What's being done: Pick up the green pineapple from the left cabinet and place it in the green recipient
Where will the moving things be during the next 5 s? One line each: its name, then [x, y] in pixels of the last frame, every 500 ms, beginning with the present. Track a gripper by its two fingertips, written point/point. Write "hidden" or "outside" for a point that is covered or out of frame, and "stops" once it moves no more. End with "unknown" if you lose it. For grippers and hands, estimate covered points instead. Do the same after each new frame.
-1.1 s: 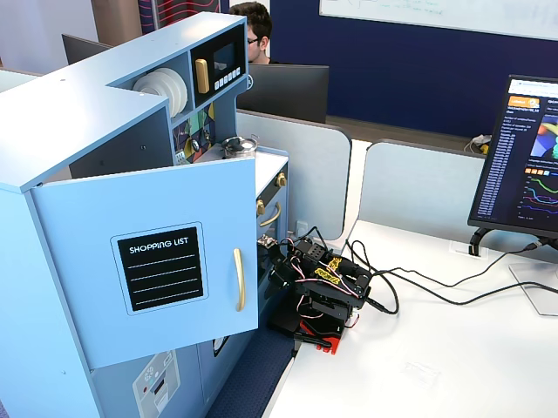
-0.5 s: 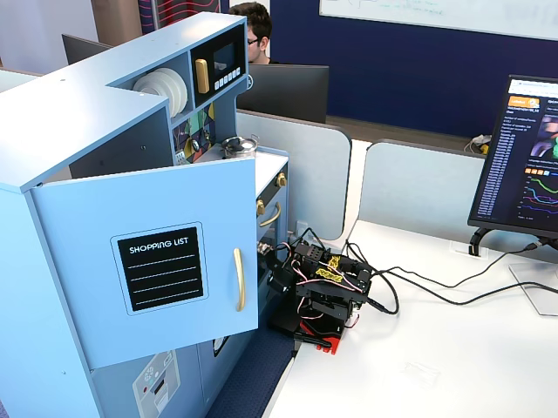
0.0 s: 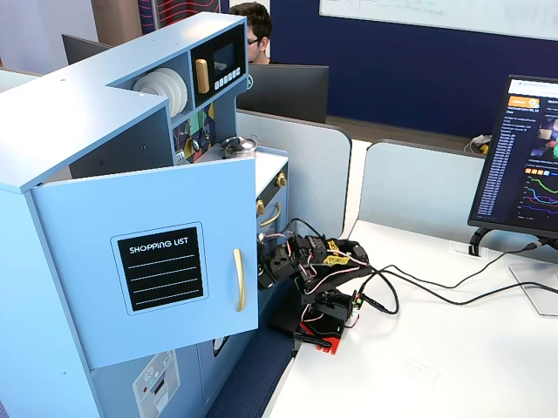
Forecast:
black robot gripper: [226, 286]/[228, 290] [208, 267]/[207, 273] [190, 256]/[185, 271] [173, 258]/[167, 275] [161, 261]/[155, 277] [152, 264]/[148, 278] [148, 264]/[144, 275] [161, 248]/[158, 259] [197, 221]/[193, 232] [220, 195]/[216, 206] [197, 166]/[192, 176]

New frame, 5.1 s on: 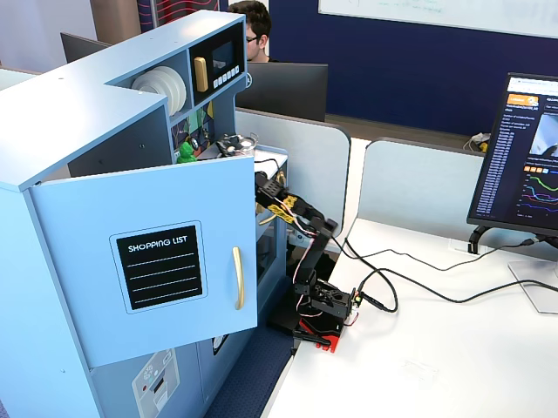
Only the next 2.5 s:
green toy pineapple: [186, 159] [173, 164] hidden hidden hidden hidden
black robot gripper: [190, 160]/[185, 170] [178, 165]/[173, 174] [193, 175]/[184, 191] [235, 231]/[230, 243] [239, 282]/[241, 286] [242, 291]/[245, 294]

